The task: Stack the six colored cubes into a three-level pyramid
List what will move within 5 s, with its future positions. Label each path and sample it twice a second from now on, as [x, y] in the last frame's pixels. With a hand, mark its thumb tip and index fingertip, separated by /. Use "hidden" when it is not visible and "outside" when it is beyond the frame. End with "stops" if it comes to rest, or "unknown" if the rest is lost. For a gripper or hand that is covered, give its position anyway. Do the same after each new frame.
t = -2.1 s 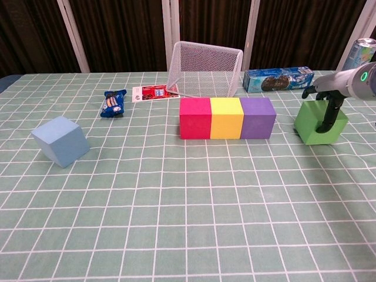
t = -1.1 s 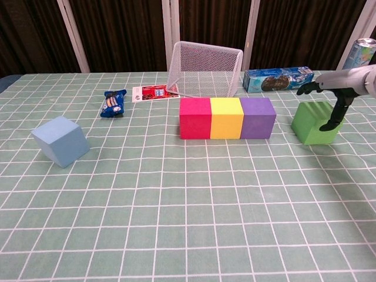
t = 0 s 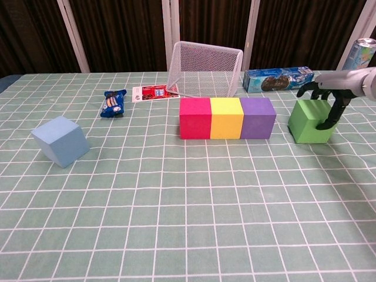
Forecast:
green cube: [312, 121] [303, 117] [297, 116] [295, 117] [296, 113] [294, 91] [268, 76] [254, 80] [247, 84] [247, 88] [246, 88]
right robot hand: [318, 127]/[298, 96] [307, 123]/[287, 92] [299, 122]/[280, 92] [297, 123]/[278, 94] [298, 118]/[279, 89] [297, 97]/[278, 68] [271, 81]/[251, 51] [254, 84]/[240, 55] [247, 87]/[236, 59] [246, 91]/[237, 63] [246, 92]/[236, 64]

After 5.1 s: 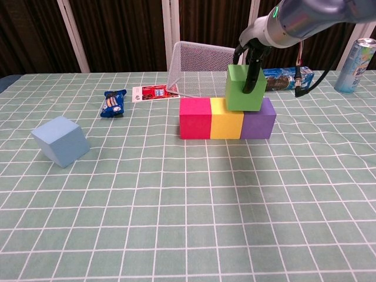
right robot hand: [246, 92]/[235, 63] [248, 91]/[236, 63] [250, 92]/[237, 64] [251, 94]/[238, 67] [251, 95]/[238, 68] [250, 96]/[237, 68] [250, 95]/[236, 65] [251, 99]/[238, 67] [253, 101]/[239, 69] [281, 91]/[266, 51] [326, 76]/[314, 26]

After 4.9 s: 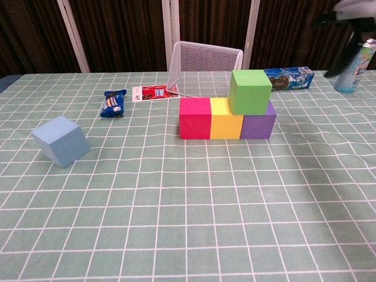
light blue cube: [61, 141] [61, 141] [61, 141] [61, 141] [61, 141] [56, 144] [59, 136] [85, 123] [95, 121] [101, 126] [101, 126]
left robot hand: outside outside outside [23, 139]/[71, 95] [37, 153]/[82, 110] [46, 155]/[84, 111] [54, 147]/[78, 100] [85, 132]/[92, 90] [96, 128]/[99, 92] [89, 128]/[97, 90] [88, 125]/[108, 82]

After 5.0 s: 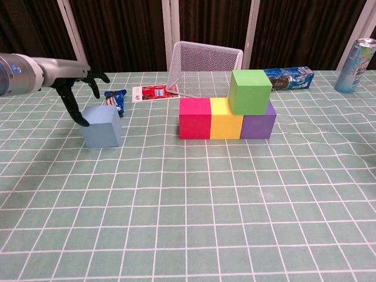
light blue cube: [101, 126] [101, 126] [99, 129] [103, 124] [130, 92] [175, 78] [205, 88] [220, 91] stops
left robot hand: [88, 125]/[109, 82] [88, 126]/[109, 82] [95, 132]/[115, 89] [100, 125]/[118, 83] [127, 90]/[143, 46] [174, 76]/[186, 31] [205, 86]/[219, 47] [220, 89]/[233, 51] [220, 90]/[233, 52] stops

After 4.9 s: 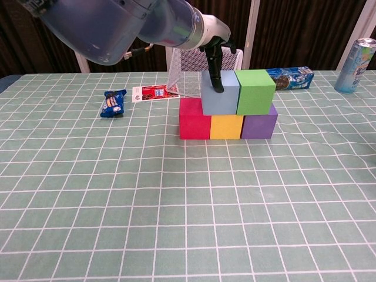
left robot hand: [221, 92]/[234, 53] [221, 91]/[234, 55] [217, 89]/[231, 48] [194, 82]/[211, 39] [184, 80]/[200, 40] [191, 83]/[206, 48] [197, 86]/[211, 52] [198, 88]/[213, 54] [200, 88]/[214, 53] stops

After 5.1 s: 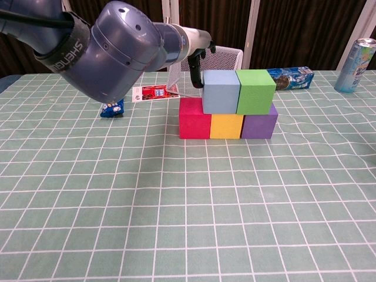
left robot hand: [201, 87]/[214, 52] [202, 88]/[214, 53] [192, 84]/[204, 45] [143, 71]/[153, 18] [49, 65]/[50, 6] outside outside outside outside outside outside

